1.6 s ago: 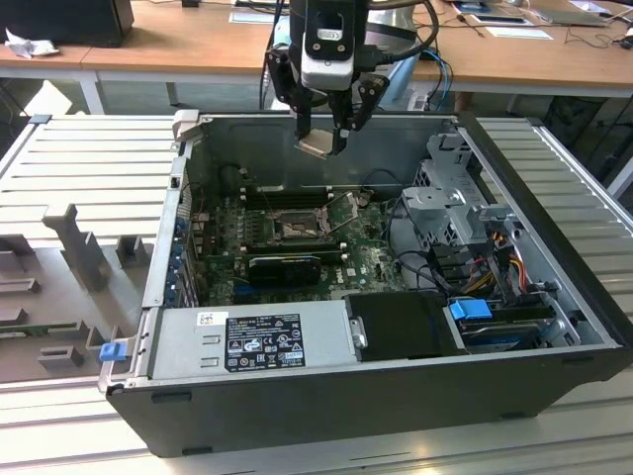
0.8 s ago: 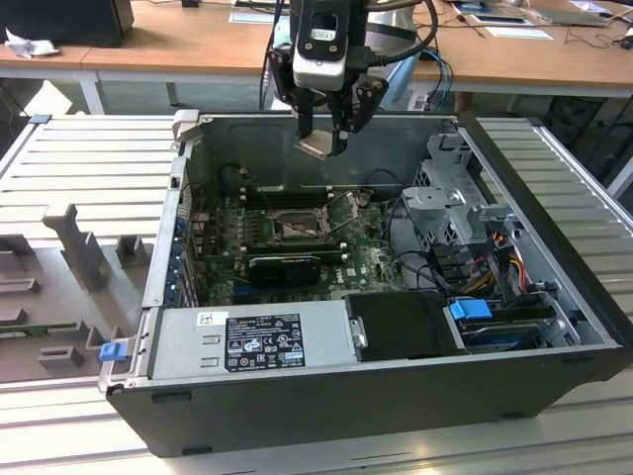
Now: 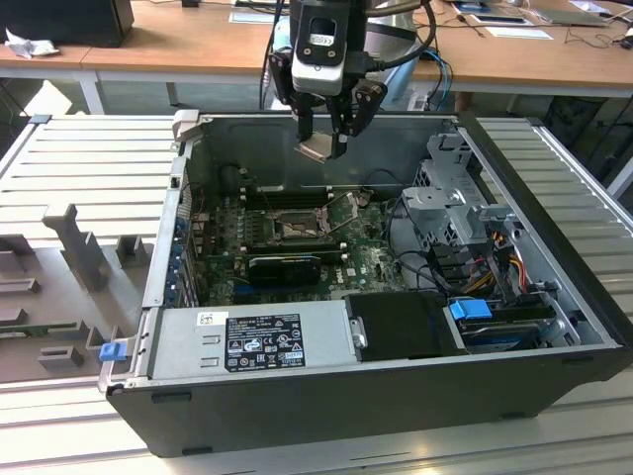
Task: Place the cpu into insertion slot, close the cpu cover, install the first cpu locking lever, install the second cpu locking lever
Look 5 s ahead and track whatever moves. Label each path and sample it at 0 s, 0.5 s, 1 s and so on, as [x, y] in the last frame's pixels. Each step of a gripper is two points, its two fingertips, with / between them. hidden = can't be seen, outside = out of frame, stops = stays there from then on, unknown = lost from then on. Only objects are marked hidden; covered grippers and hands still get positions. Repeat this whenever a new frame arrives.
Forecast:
silver CPU chip: [316, 147] [317, 149] [318, 150] [318, 152] [318, 153] [318, 154] [318, 156] [318, 157] stops
gripper: [336, 156]/[308, 142] [335, 158]/[308, 144] [335, 160]/[309, 145] [335, 161]/[310, 146] [335, 163]/[311, 146] [335, 164]/[312, 147] [334, 167]/[314, 149] [333, 168]/[315, 150] stops

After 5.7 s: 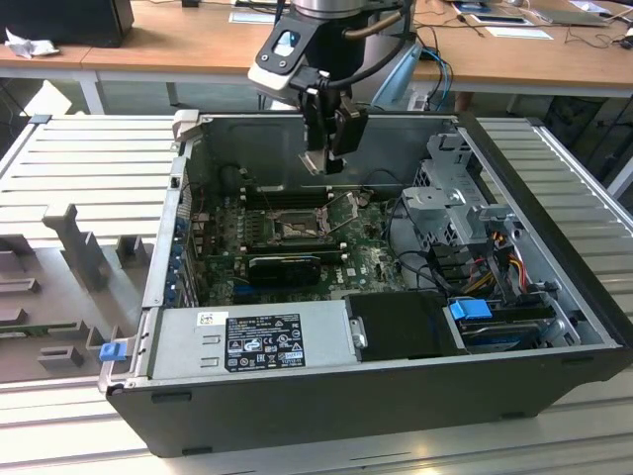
silver CPU chip: [318, 161] [318, 163] [318, 165] [318, 170] [318, 176] [318, 181] [318, 183] [318, 186] [317, 189] stops
gripper: [332, 173]/[317, 154] [330, 175]/[319, 155] [329, 178]/[320, 157] [328, 182]/[321, 161] [327, 188]/[320, 167] [326, 193]/[320, 172] [326, 195]/[320, 174] [325, 199]/[320, 178] stops

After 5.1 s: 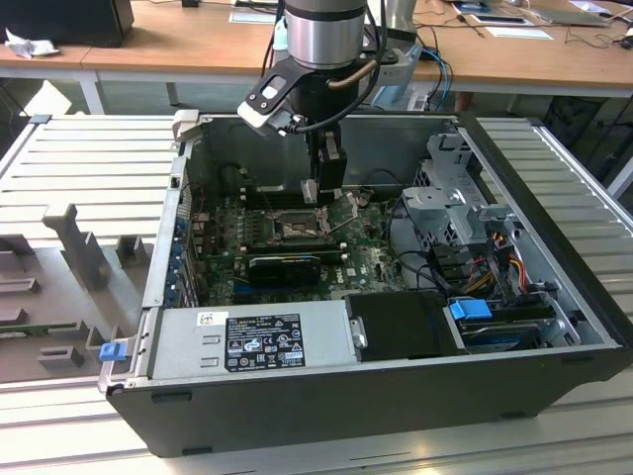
silver CPU chip: [316, 192] [316, 194] [316, 196] [316, 198] [316, 199] [316, 201] [316, 202] [316, 203] stops
gripper: [324, 204]/[319, 183] [324, 205]/[319, 184] [324, 208]/[319, 187] [324, 210]/[318, 189] [323, 211]/[318, 190] [323, 212]/[318, 191] [323, 214]/[318, 193] [323, 215]/[318, 194] [323, 216]/[318, 195] [322, 219]/[318, 198] [321, 221]/[318, 200]

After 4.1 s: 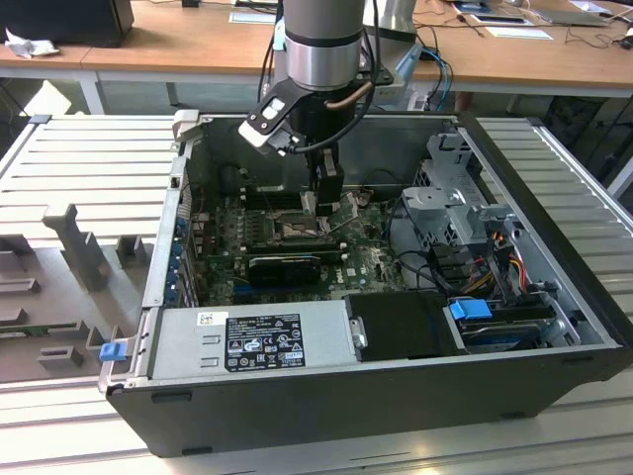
silver CPU chip: [316, 204] [316, 206] [316, 208] [316, 210] [315, 212] [315, 214] stops
gripper: [323, 216]/[318, 195] [322, 219]/[318, 198] [321, 222]/[318, 200] [321, 223]/[318, 202] [321, 224]/[317, 203] [321, 225]/[317, 204] [319, 227]/[316, 206] stops

